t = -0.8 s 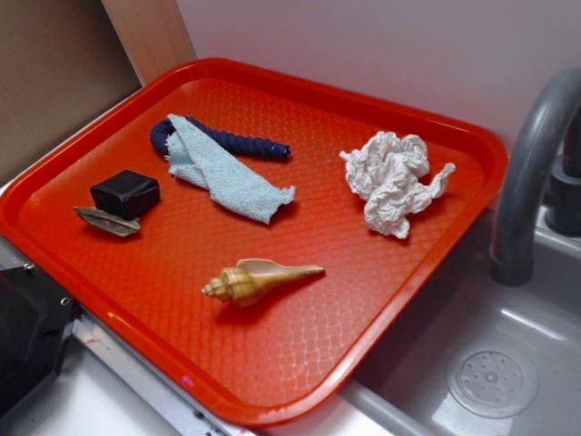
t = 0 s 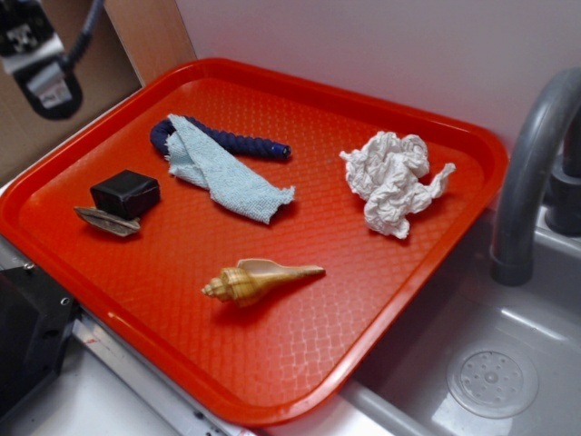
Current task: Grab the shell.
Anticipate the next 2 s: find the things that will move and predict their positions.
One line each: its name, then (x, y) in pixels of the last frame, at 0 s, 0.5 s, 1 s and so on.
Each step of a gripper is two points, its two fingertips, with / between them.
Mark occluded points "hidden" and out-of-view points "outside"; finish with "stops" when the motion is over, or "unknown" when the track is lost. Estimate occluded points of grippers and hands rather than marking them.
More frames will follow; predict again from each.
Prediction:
tan spiral seashell: (254, 281) (259, 281) (263, 281) (268, 287) (251, 287)
robot's right gripper: (106, 70)/(121, 114) (235, 186)/(226, 245) (287, 273)/(271, 331) (306, 305)/(285, 364) (291, 305)/(282, 352)

